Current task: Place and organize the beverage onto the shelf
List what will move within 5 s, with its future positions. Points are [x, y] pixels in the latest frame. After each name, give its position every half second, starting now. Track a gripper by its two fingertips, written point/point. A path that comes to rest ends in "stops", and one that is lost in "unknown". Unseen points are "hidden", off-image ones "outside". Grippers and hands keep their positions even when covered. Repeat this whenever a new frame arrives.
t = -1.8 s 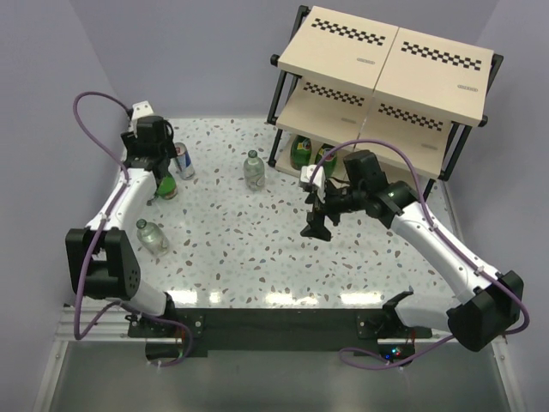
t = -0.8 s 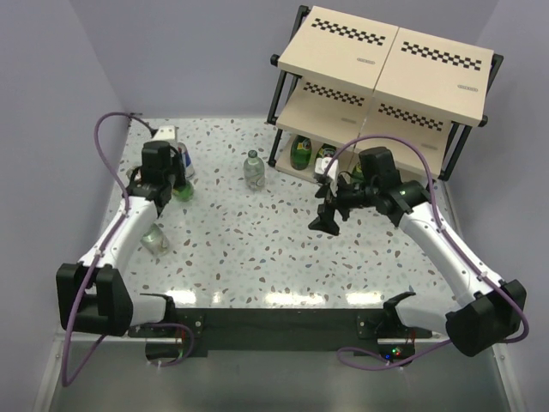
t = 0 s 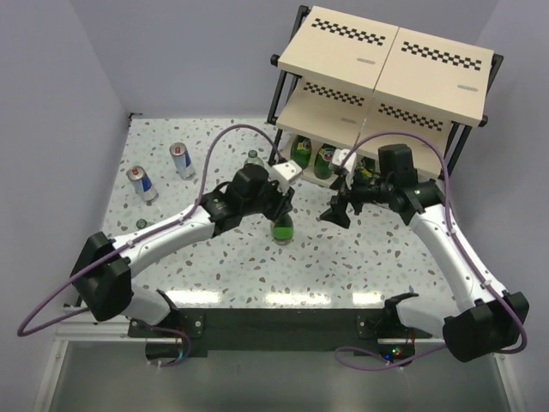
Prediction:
green glass bottle: [281, 226] [323, 233] [332, 233] [332, 233] [332, 233] [332, 233] [335, 234] [337, 234] [337, 232] [333, 231] [328, 229]
robot's left gripper: [285, 200]/[291, 207] [337, 208]/[342, 216] [340, 191]/[354, 211] [283, 187]/[307, 212] [278, 221]/[295, 248] [292, 220]/[308, 248] [317, 229]/[329, 256] [329, 223]/[342, 251] [335, 221]/[348, 245] [334, 220]/[347, 242] [324, 222]/[337, 243]
robot's right gripper: [320, 216]/[330, 188] [345, 207]/[363, 179] [356, 213]/[376, 187] [352, 228]/[366, 199] [328, 230]/[339, 205] [331, 221]/[334, 215] [333, 223]/[337, 216] [334, 222]/[338, 215] [337, 216]/[341, 209] [338, 215]/[342, 209] [342, 209]/[344, 206]

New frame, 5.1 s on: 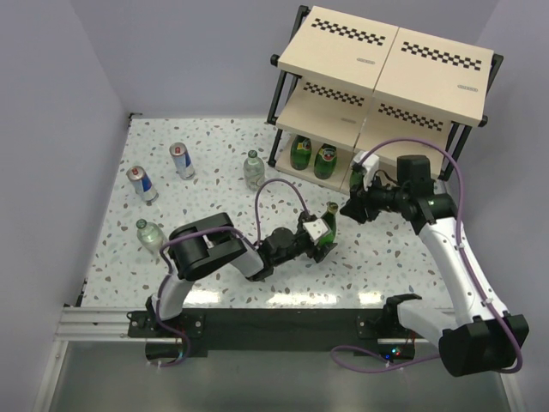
green glass bottle: [327, 227] [342, 223] [370, 204] [383, 201] [386, 197] [387, 190] [389, 187] stops
robot's left gripper: [324, 223]/[337, 243] [341, 219]/[353, 240] [372, 199]/[384, 221] [381, 203]/[394, 222] [380, 197]/[395, 213] [380, 191]/[396, 207] [383, 186]/[399, 201] stops
robot's right gripper: [341, 211]/[347, 203] [362, 185]/[382, 170] [372, 161]/[398, 142] [376, 145]/[406, 129] stops

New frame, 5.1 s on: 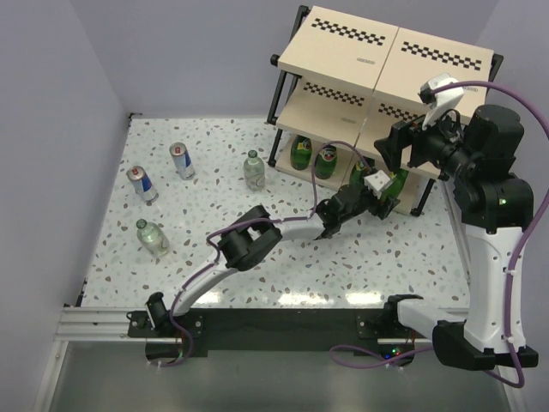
green glass bottle: [393, 186] [394, 186] [394, 188] [390, 193] [381, 201] [363, 213] [351, 221] [350, 220] [353, 214] [357, 210] [362, 209]
robot's left gripper: [384, 183]/[400, 200] [386, 181]/[402, 198] [389, 179]/[404, 196] [385, 187]/[400, 204] [374, 198]/[388, 216] [355, 207]/[368, 227] [344, 218]/[357, 241] [344, 215]/[358, 238] [347, 205]/[363, 227] [354, 201]/[370, 222] [362, 200]/[377, 221]
robot's right gripper: [377, 141]/[407, 126] [376, 143]/[407, 127] [376, 143]/[406, 128] [376, 145]/[406, 129] [375, 151]/[404, 135] [370, 170]/[397, 155] [360, 184]/[383, 176] [354, 191]/[372, 187] [357, 189]/[365, 187] stops

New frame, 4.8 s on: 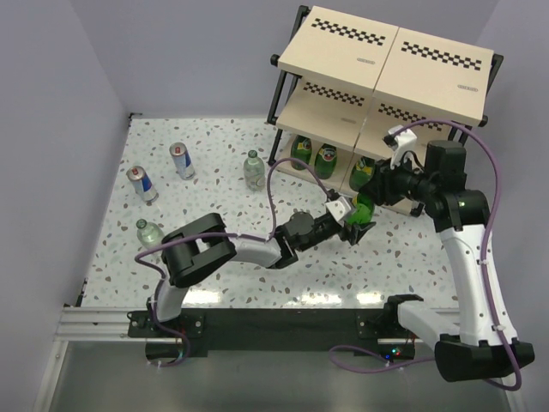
green glass bottle: [362, 208] [363, 210] [361, 210] [361, 211] [370, 205] [375, 198] [378, 193] [380, 190] [381, 188] stops
robot's left gripper: [360, 200]/[375, 220] [363, 201]/[377, 222] [360, 199]/[375, 218] [358, 205]/[373, 224] [366, 202]/[381, 219] [369, 199]/[383, 215] [371, 192]/[386, 207] [373, 190]/[388, 205] [375, 185]/[391, 199] [376, 183]/[392, 198] [378, 179]/[394, 194]
robot's right gripper: [359, 190]/[367, 185] [354, 198]/[369, 188] [354, 198]/[374, 184] [372, 179]/[398, 163] [384, 163]/[415, 153] stops

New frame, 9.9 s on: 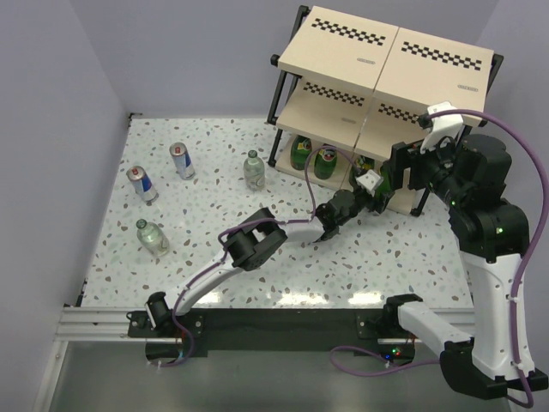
green glass bottle: [383, 185] [383, 185] [386, 190] [388, 195] [385, 198] [368, 213] [337, 238] [327, 232] [332, 224] [343, 223] [347, 224]
robot's left gripper: [377, 178]/[394, 192] [377, 178]/[394, 192] [377, 179]/[393, 194] [379, 191]/[393, 207] [380, 194]/[394, 211] [364, 210]/[376, 228] [332, 234]/[342, 255] [324, 225]/[337, 246] [331, 216]/[345, 236] [343, 217]/[356, 237] [348, 217]/[360, 237]
robot's right gripper: [386, 161]/[418, 151] [386, 161]/[418, 151] [386, 161]/[418, 151] [386, 161]/[418, 151] [386, 161]/[418, 151] [383, 170]/[414, 157] [353, 200]/[374, 184] [336, 212]/[349, 202] [338, 206]/[343, 201] [344, 208]/[350, 202] [347, 209]/[354, 203]

